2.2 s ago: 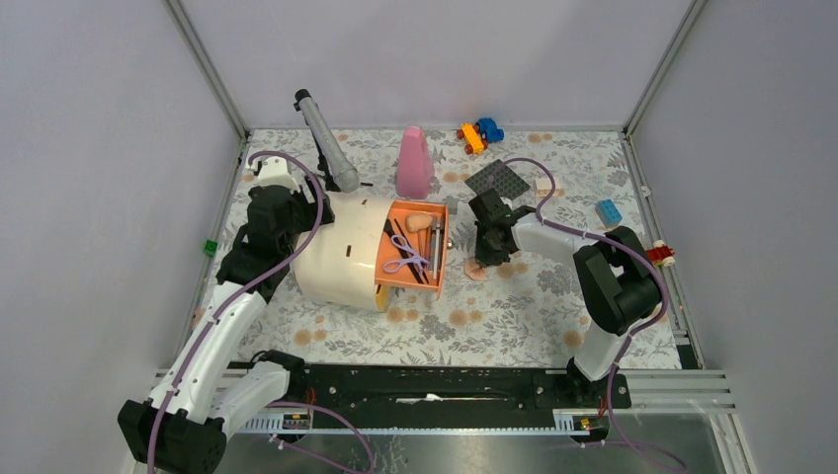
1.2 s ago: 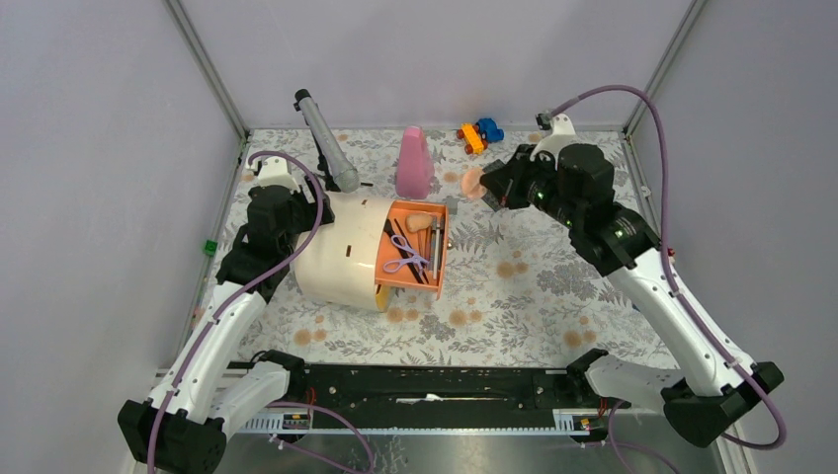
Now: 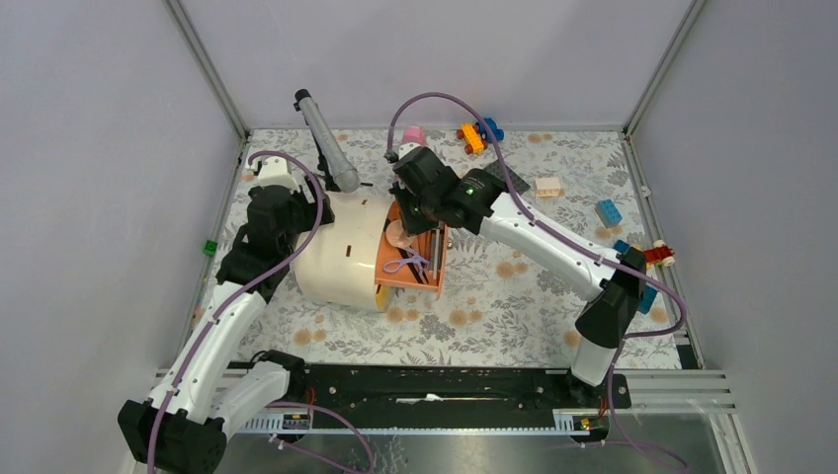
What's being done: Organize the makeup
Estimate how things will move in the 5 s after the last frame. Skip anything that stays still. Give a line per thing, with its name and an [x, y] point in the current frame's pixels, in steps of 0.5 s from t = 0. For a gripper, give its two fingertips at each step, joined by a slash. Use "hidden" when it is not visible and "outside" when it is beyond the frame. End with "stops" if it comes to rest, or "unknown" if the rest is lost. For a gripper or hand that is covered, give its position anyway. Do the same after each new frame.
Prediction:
round peach powder puff: [398, 234] [390, 242] [391, 245] [392, 246] [392, 246] [392, 246] [392, 246] [391, 246] [390, 246] [377, 244] hidden
orange makeup drawer: [411, 245] [411, 245] [411, 245] [411, 245] [411, 245] [411, 245] [411, 245] [411, 245] [410, 245] [394, 246] [370, 246]
robot's right gripper: [405, 225]/[405, 225] [397, 223]/[407, 220] [471, 174]/[493, 174] [536, 222]/[566, 231] [515, 234]/[541, 241] [512, 232]/[539, 239] [501, 228]/[527, 234] [467, 232]/[493, 236] [449, 246]/[474, 250] [428, 236]/[450, 242] [405, 247]/[428, 252]

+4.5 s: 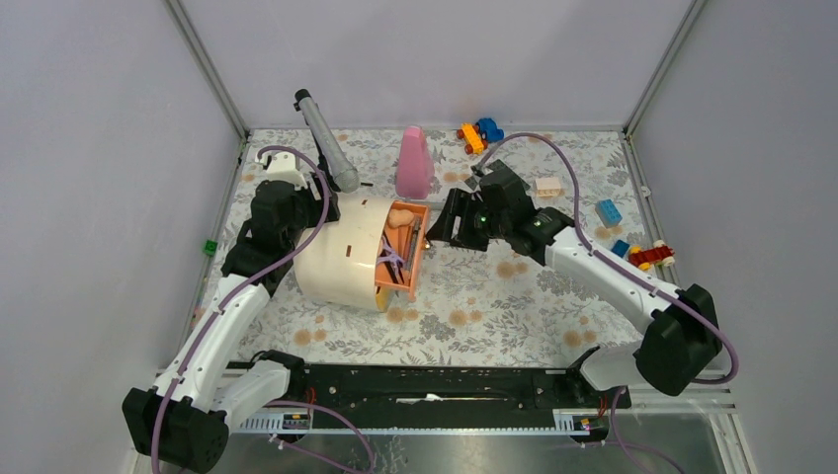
orange makeup drawer: [393, 246] [368, 246] [363, 246] [361, 246] [360, 246] [344, 247] [292, 247] stops
cream cylindrical makeup organizer: [346, 253] [346, 253] [345, 252] [344, 251] [343, 251] [328, 250] [279, 251] stops
robot's left gripper: [304, 199]/[335, 195] [304, 199]/[336, 195] [303, 199]/[335, 194] [302, 199]/[334, 194] [276, 209]/[316, 198] [252, 198]/[295, 183] [252, 201]/[296, 186] [262, 195]/[308, 187] [320, 197]/[363, 204] [355, 226]/[395, 238] [343, 228]/[384, 239]
robot's right gripper: [427, 236]/[449, 242] [404, 248]/[427, 252] [387, 252]/[411, 255] [401, 247]/[428, 249] [410, 247]/[438, 250] [384, 250]/[410, 255] [331, 258]/[355, 262] [404, 239]/[431, 238] [539, 211]/[569, 225] [573, 222]/[605, 239] [554, 222]/[587, 242]

